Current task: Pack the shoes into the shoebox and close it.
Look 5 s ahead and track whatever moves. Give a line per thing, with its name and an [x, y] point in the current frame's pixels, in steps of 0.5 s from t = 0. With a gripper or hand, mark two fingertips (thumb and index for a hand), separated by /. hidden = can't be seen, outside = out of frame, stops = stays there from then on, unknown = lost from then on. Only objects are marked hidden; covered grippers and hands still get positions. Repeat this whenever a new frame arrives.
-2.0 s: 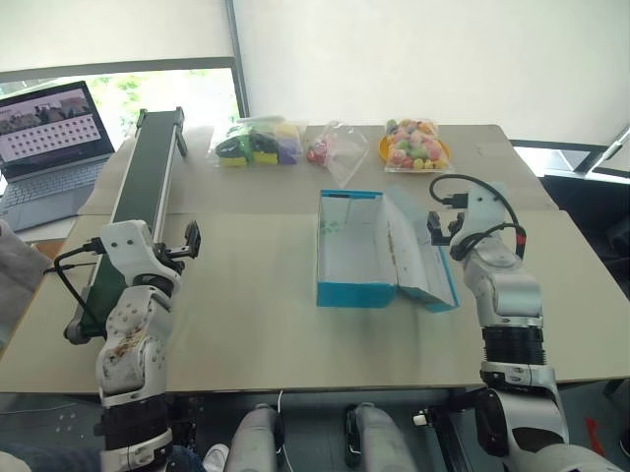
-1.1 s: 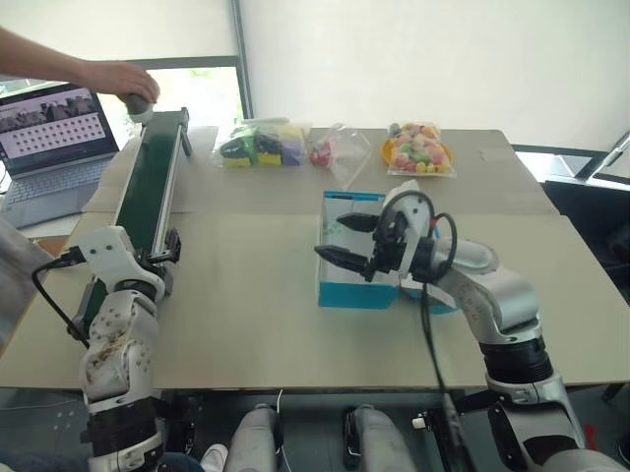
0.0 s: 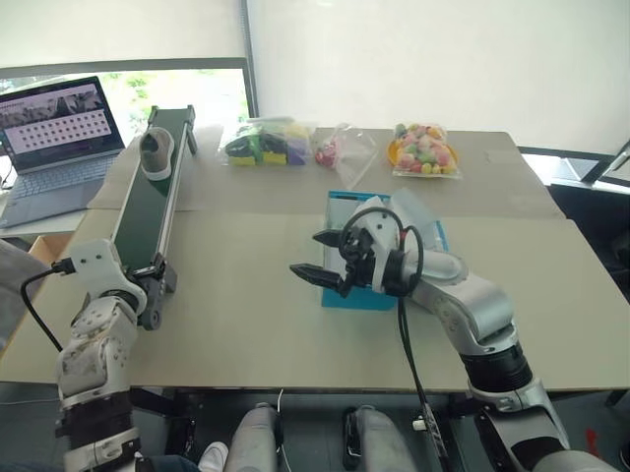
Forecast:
grey shoe with white sole: [156, 153] [148, 181] [140, 212] [133, 238] [196, 182] [265, 173] [283, 178] [288, 180] [292, 181] [320, 174] [369, 194]
left gripper: [109, 254]/[159, 254] [109, 253]/[159, 253] [109, 253]/[159, 254] [115, 255]/[150, 256] [178, 213]/[210, 209] [248, 204]/[276, 204] [267, 206]/[293, 207] [271, 208]/[297, 209] [275, 210]/[302, 211] [276, 217]/[307, 221] [279, 227]/[314, 234]
right gripper: [289, 266]/[312, 237] [293, 268]/[317, 240] [291, 266]/[315, 239] [292, 263]/[317, 235] [289, 186]/[304, 183] [282, 173]/[297, 175] [289, 176]/[303, 178] [299, 182]/[312, 181] [290, 181]/[303, 182] [322, 181]/[331, 179] [370, 199]/[377, 196]

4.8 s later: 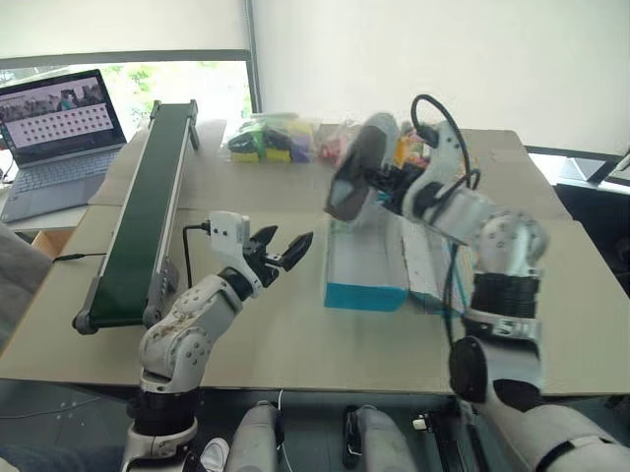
grey shoe with white sole: [362, 166] [379, 236] [374, 255] [372, 258] [373, 259] hidden hidden hidden hidden [374, 259] [375, 259]
grey shoe with white sole: hidden hidden hidden hidden [124, 119] [167, 120] [160, 146] [153, 172] [143, 206] [142, 227] [144, 232]
left gripper: [278, 226]/[313, 232] [281, 229]/[316, 236] [222, 217]/[262, 219] [152, 224]/[196, 223] [112, 240]/[159, 238] [113, 242]/[162, 241] [114, 243]/[162, 241] [115, 244]/[162, 242] [115, 245]/[163, 244] [118, 248]/[160, 250] [122, 252]/[144, 256]
right gripper: [364, 175]/[372, 172] [378, 236]/[384, 231] [366, 212]/[378, 206] [325, 226]/[345, 207] [289, 256]/[314, 226] [287, 255]/[312, 226] [287, 254]/[313, 226] [287, 253]/[314, 226] [287, 253]/[314, 227] [286, 249]/[313, 224] [286, 238]/[315, 215]
human hand on the left: outside outside outside outside [126, 121]/[148, 114] [102, 122]/[118, 114] outside outside outside outside outside

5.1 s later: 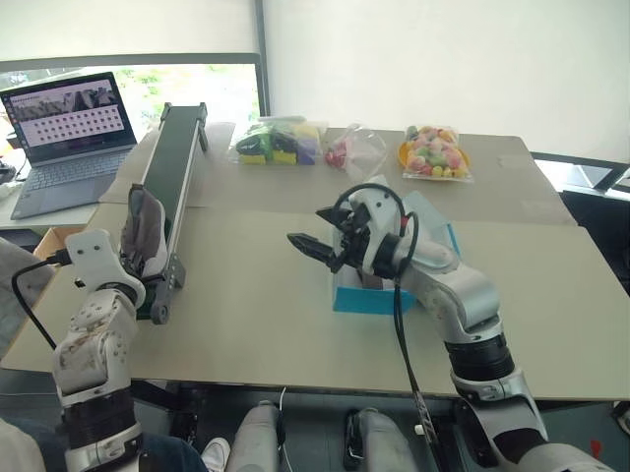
grey shoe with white sole: [145, 232] [147, 231] [219, 199] [289, 184] [303, 185] [316, 201] [334, 229] [346, 251] stops
left gripper: [123, 253]/[141, 257] [125, 252]/[142, 256] [198, 223]/[213, 225] [264, 210]/[277, 210] [278, 210]/[290, 210] [281, 215]/[294, 216] [283, 223]/[298, 224] [283, 229]/[300, 232] [285, 242]/[300, 250] [286, 246]/[300, 258] [301, 245]/[312, 259]
right gripper: [286, 235]/[315, 212] [288, 229]/[318, 206] [284, 202]/[303, 191] [281, 180]/[294, 180] [291, 183]/[303, 183] [305, 201]/[316, 199] [324, 228]/[333, 225] [339, 251]/[345, 245] [342, 193]/[352, 190] [379, 238]/[393, 238] [403, 318]/[418, 314]

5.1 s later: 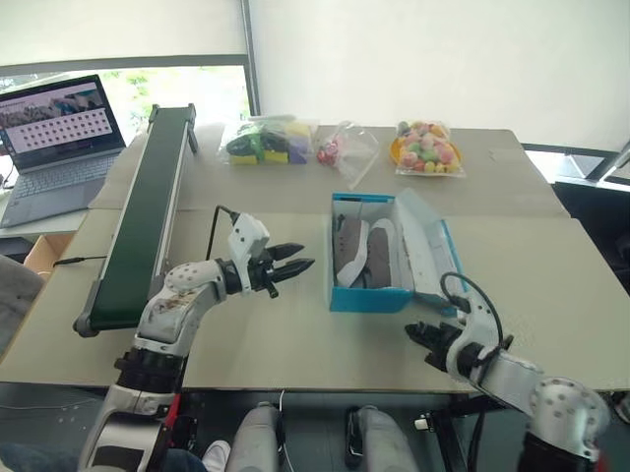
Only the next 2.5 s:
grey shoe with white sole: [383, 256] [390, 253] [390, 248] [390, 244] hidden hidden
blue shoebox with hinged lid: [390, 253] [398, 249] [390, 237] [382, 226] [376, 239] [375, 243]
left gripper: [304, 246]/[315, 260] [305, 246]/[316, 261] [305, 245]/[316, 260] [305, 245]/[315, 260] [290, 235]/[303, 247] [271, 223]/[287, 231]
right gripper: [405, 328]/[419, 323] [439, 302]/[455, 293] [447, 246]/[459, 238] [456, 190]/[464, 184] [387, 204]/[396, 199] [343, 222]/[354, 218]

